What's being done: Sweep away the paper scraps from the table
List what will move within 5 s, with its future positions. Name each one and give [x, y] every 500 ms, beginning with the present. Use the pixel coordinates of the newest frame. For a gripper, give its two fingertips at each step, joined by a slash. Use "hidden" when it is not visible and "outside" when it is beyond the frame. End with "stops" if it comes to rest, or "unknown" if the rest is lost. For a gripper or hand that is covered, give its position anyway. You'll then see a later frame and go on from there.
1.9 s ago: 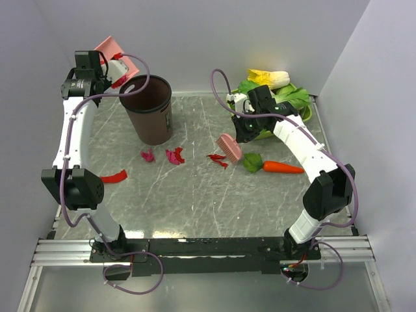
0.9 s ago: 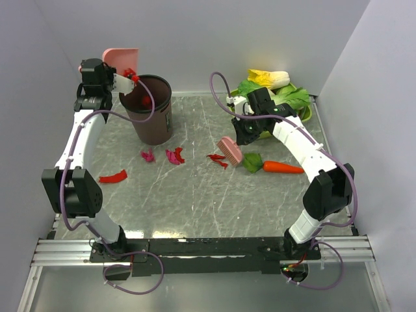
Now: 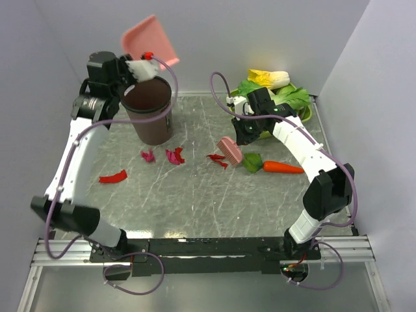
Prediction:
pink dustpan: [147, 45] [181, 155] [180, 184] [183, 182] [174, 175] [147, 160] [120, 146] [128, 148] [143, 166] [160, 178] [170, 177]
pink hand brush: [232, 148] [232, 138] [233, 139] [234, 142] [232, 145] [210, 144] [182, 145] [191, 160] [212, 154] [227, 145] [222, 145]
crumpled magenta paper scrap: [172, 157] hidden [172, 157] [172, 157] hidden hidden [172, 157] [173, 157] [185, 156] [191, 156] [187, 155]
small red paper scrap: [179, 155] hidden [179, 155] [179, 155] [179, 155] [179, 155] [179, 155] [179, 154] [189, 151] [193, 150] [193, 150]
twisted red paper scrap: [218, 160] [218, 160] [218, 160] [218, 160] [218, 160] [212, 161] [203, 162] [204, 162] [206, 161] [206, 161] [194, 166]
robot's left gripper: [115, 63]/[119, 69] [153, 168]/[155, 174] [152, 197]/[155, 201] [157, 193]/[163, 202] [153, 192]/[156, 196] [124, 189]/[129, 193] [101, 174]/[108, 177] [105, 176]/[111, 179] [118, 185]/[122, 189] [133, 188]/[136, 193] [148, 184]/[151, 189]
robot's right gripper: [238, 143]/[239, 143] [238, 134]/[239, 133] [238, 135]/[239, 134] [239, 138]/[239, 137] [237, 138]/[238, 138] [218, 149]/[219, 149] [187, 138]/[188, 138] [196, 150]/[196, 150] [221, 147]/[221, 147] [242, 137]/[243, 136] [210, 148]/[210, 148]

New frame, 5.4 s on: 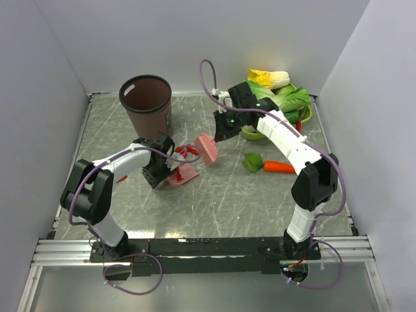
pink dustpan: [176, 174] [174, 175] [173, 175] [159, 175] [131, 172] [126, 175] [139, 166] [147, 158] [149, 157] [150, 156] [152, 154]
pink hand brush: [209, 147] [213, 122] [188, 150] [196, 141] [186, 140] [170, 145] [159, 152] [171, 154] [175, 156] [185, 155] [198, 154]
crumpled magenta paper scrap: hidden hidden hidden hidden [148, 155] [147, 156] [148, 160] [154, 162] [156, 162] [160, 158] [161, 155]
small red paper scrap: [192, 150] [194, 150] [176, 167] [161, 171] [132, 169] [130, 171] [143, 164] [149, 160] [151, 155] [153, 153] [153, 150]
twisted red paper scrap: [177, 173] [176, 174] [172, 177] [161, 174] [133, 172] [131, 173] [142, 167] [148, 164] [149, 163] stops
robot's left gripper: [151, 183]/[155, 188] [149, 186]/[152, 190] [149, 186]/[152, 190] [133, 189]/[137, 193] [97, 191]/[102, 195] [98, 184]/[103, 188] [115, 178]/[118, 182] [127, 177]/[131, 180] [130, 177]/[135, 180] stops
robot's right gripper: [215, 140]/[216, 140] [214, 121]/[215, 120] [194, 145]/[194, 145] [205, 134]/[205, 134] [191, 135]/[191, 135] [172, 145]/[172, 144] [162, 149]/[163, 148] [175, 147]/[176, 146] [181, 150]/[181, 150] [195, 149]/[196, 148] [203, 147]/[203, 146]

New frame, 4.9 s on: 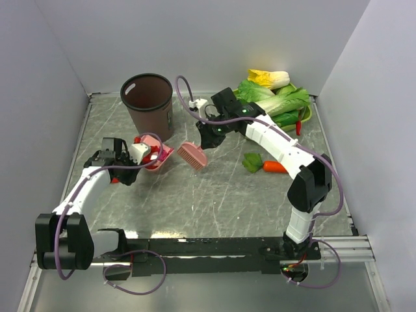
pink dustpan: [153, 155] [151, 151] [148, 119] [138, 95] [117, 78] [112, 68] [122, 73] [117, 62] [97, 63] [67, 96] [60, 108]
pink hand brush: [195, 153] [212, 154] [217, 152] [218, 152] [218, 151] [218, 151] [218, 151] [218, 151] [207, 147] [142, 143] [116, 145]
crumpled magenta paper scrap: [162, 155] [159, 155] [154, 128] [142, 104] [125, 91] [119, 81] [128, 76] hidden hidden hidden hidden
crumpled magenta paper scrap: hidden hidden hidden hidden [99, 73] [101, 68] [121, 76] hidden hidden hidden hidden
small red paper scrap: [153, 150] [151, 148] [150, 114] [138, 91] [126, 77] [120, 74] [128, 81] hidden hidden hidden hidden
twisted red paper scrap: [150, 160] [146, 158] [141, 126] [134, 106] hidden hidden hidden hidden hidden hidden hidden
robot's left gripper: [131, 177]/[135, 180] [129, 175]/[134, 178] [130, 148]/[135, 151] [120, 127]/[126, 130] [98, 107]/[104, 111] [82, 89]/[88, 94] [91, 85]/[94, 92] [89, 74]/[91, 80] [78, 95]/[85, 99] [64, 137]/[72, 138] [61, 148]/[70, 147]
robot's right gripper: [202, 147]/[203, 147] [218, 148]/[218, 147] [221, 146]/[222, 146] [223, 146]/[223, 146] [223, 146]/[223, 146] [223, 146]/[224, 146] [223, 146]/[224, 146] [223, 146]/[224, 145] [217, 144]/[218, 144] [149, 135]/[149, 135] [126, 141]/[126, 140]

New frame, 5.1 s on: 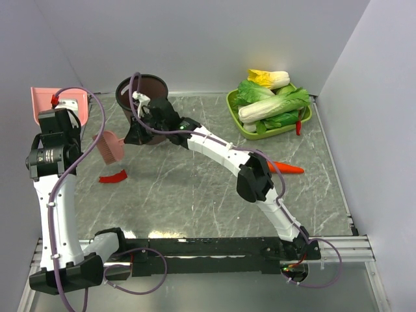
pink dustpan: [60, 109] [65, 110] [80, 120] [126, 161] [154, 192] [162, 197] [175, 193] [187, 179] [183, 179] [180, 189] [193, 180]
pink hand brush: [114, 146] [129, 159] [147, 168] [197, 159] [220, 160] [219, 167] [199, 168] [213, 149] [226, 152] [218, 160] [211, 161]
flat red paper strip: [114, 177] [114, 177] [125, 186] [179, 186] [192, 185] [192, 185] [192, 189] [208, 177] [207, 177] [205, 178] [195, 176]
robot's left gripper: [61, 148]/[70, 148] [66, 147]/[74, 147] [77, 156]/[85, 157] [103, 180]/[108, 183] [125, 198]/[126, 203] [133, 199]/[134, 204] [144, 196]/[145, 201] [159, 188]/[162, 193] [152, 186]/[154, 192] [151, 191]/[153, 196] [164, 185]/[166, 191]
robot's right gripper: [125, 141]/[126, 141] [136, 155]/[137, 155] [156, 165]/[156, 164] [210, 161]/[211, 160] [226, 157]/[227, 157] [226, 164]/[227, 163] [206, 163]/[206, 163] [223, 145]/[224, 144] [233, 150]/[234, 150] [224, 156]/[225, 156] [218, 155]/[219, 155]

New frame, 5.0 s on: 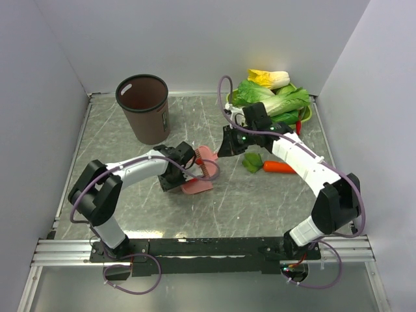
pink dustpan: [192, 180] [200, 163] [183, 108] [149, 73] [121, 66] [117, 60] [119, 56] [141, 70] [189, 149] [180, 176] [175, 189]
pink hand brush: [211, 161] [231, 133] [234, 127] [232, 129] [231, 131] [230, 134] [231, 135] [232, 135] [231, 133] [224, 158] [221, 171]
flat red paper strip: [194, 177] [201, 159] [185, 108] [154, 77] [138, 74] [141, 73] hidden hidden hidden hidden hidden
robot's left gripper: [164, 185]/[166, 191] [169, 178]/[171, 183] [163, 133]/[167, 138] [121, 101]/[127, 105] [90, 82]/[92, 88] [83, 50]/[82, 58] [77, 49]/[79, 56] [122, 92]/[125, 99] [158, 165]/[159, 170] [149, 192]/[151, 197] [147, 197]/[149, 202]
robot's right gripper: [218, 155]/[219, 155] [239, 133]/[240, 133] [243, 125]/[244, 125] [240, 127]/[241, 127] [239, 128]/[240, 128] [239, 132]/[240, 132] [239, 133]/[240, 133] [241, 134]/[241, 134] [238, 131]/[239, 131] [227, 168]/[227, 167] [229, 167]/[229, 166]

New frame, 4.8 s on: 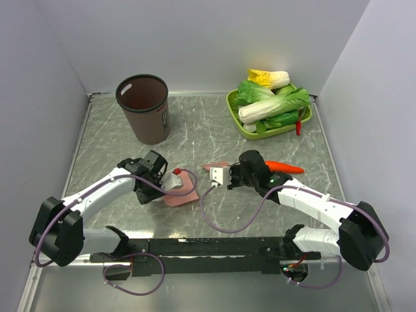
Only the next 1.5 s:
robot's left gripper: [146, 197]/[148, 203] [147, 195]/[149, 200] [143, 192]/[148, 206] [148, 164]/[159, 183]
robot's right gripper: [229, 171]/[229, 170] [229, 173]/[229, 171] [238, 201]/[236, 185] [230, 163]/[242, 149]

